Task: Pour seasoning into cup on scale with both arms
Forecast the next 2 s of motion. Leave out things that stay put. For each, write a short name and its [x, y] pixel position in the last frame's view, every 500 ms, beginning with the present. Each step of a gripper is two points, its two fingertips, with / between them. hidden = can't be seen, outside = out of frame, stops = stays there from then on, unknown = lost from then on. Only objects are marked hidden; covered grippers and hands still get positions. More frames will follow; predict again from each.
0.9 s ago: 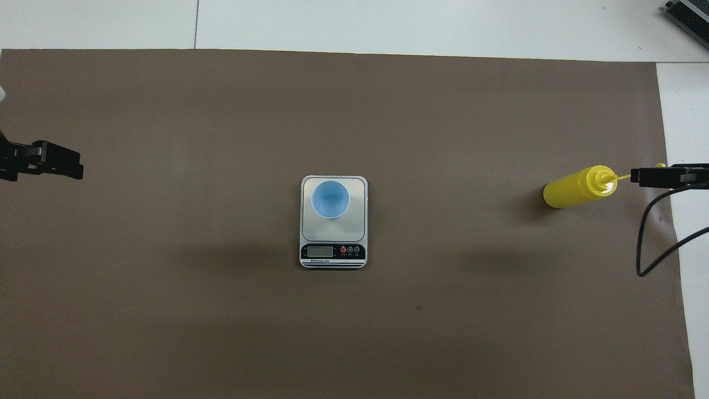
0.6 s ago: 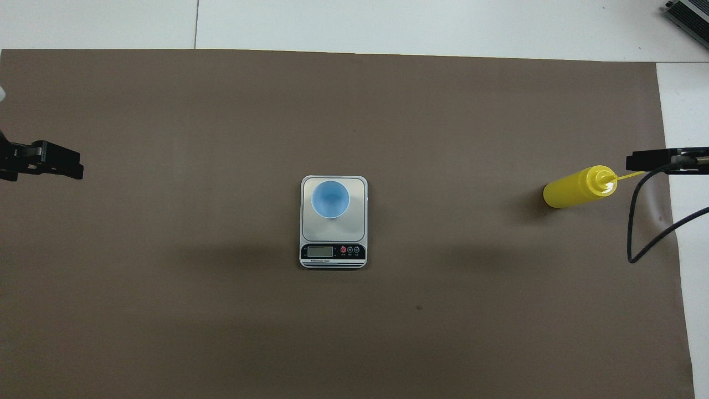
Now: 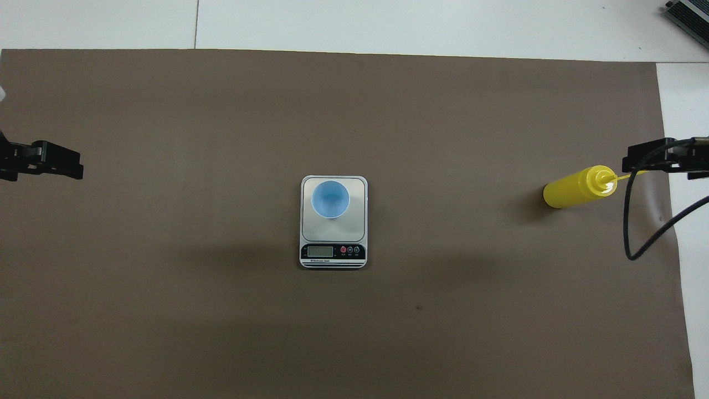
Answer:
robot's right gripper: [691, 170]/[629, 164] [684, 181]/[622, 176] [679, 184]/[618, 178] [667, 193]/[606, 182] [664, 196]/[604, 186]

